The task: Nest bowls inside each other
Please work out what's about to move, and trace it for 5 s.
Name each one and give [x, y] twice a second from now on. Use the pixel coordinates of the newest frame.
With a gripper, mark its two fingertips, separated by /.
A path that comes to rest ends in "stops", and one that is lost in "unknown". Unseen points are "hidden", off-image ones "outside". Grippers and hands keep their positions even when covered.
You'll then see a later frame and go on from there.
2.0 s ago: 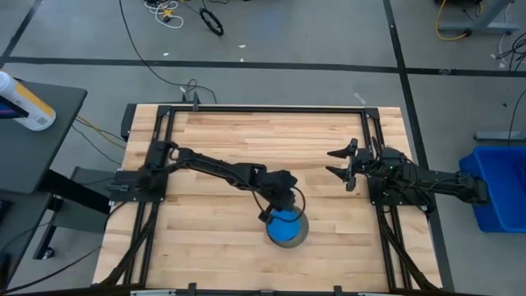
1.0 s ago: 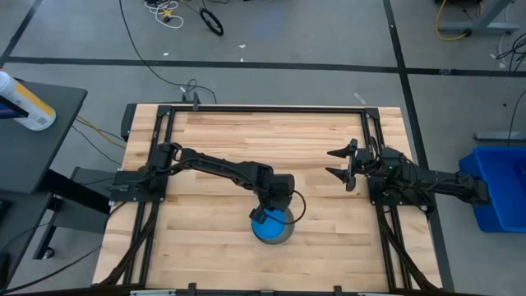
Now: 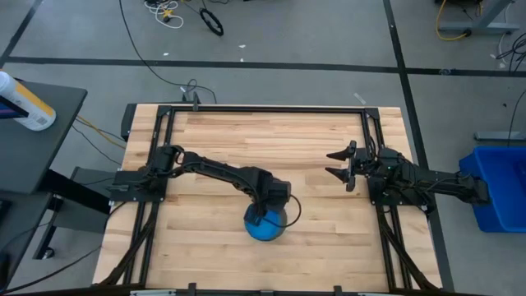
robot's left gripper: [270, 204]/[265, 212] [272, 198]/[266, 209] [252, 161]/[249, 175] [196, 154]/[197, 169] [202, 172]/[202, 185] [205, 190]/[200, 204] [196, 210]/[187, 221] [206, 193]/[202, 204] [203, 173]/[203, 185] stops
robot's right gripper: [325, 168]/[327, 156] [325, 168]/[326, 157] [325, 168]/[326, 157] [325, 168]/[326, 157] [325, 171]/[326, 158] [325, 172]/[326, 159] [326, 171]/[326, 158] [325, 176]/[325, 165] [326, 178]/[325, 168] [339, 193]/[331, 180] [328, 182]/[325, 168]

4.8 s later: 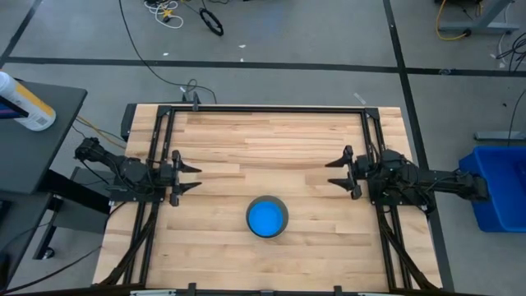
robot's left gripper: [202, 171]/[202, 182] [202, 170]/[202, 182] [201, 174]/[201, 186] [199, 171]/[198, 183] [194, 194]/[187, 205] [199, 197]/[193, 208] [205, 182]/[202, 193] [211, 175]/[209, 185] stops
robot's right gripper: [327, 180]/[325, 166] [328, 182]/[325, 167] [335, 190]/[331, 173] [334, 194]/[331, 177] [338, 201]/[333, 185] [339, 202]/[334, 188] [340, 203]/[335, 190] [339, 201]/[334, 188] [337, 197]/[334, 182] [339, 204]/[333, 188] [331, 194]/[328, 177]

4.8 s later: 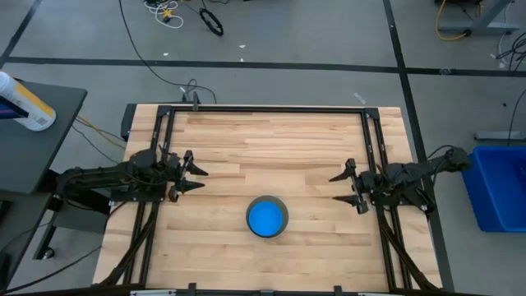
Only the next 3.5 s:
robot's left gripper: [208, 175]/[205, 185] [208, 176]/[205, 186] [208, 175]/[205, 186] [209, 173]/[206, 183] [209, 165]/[208, 176] stops
robot's right gripper: [333, 199]/[329, 182] [334, 200]/[328, 183] [327, 180]/[328, 164] stops

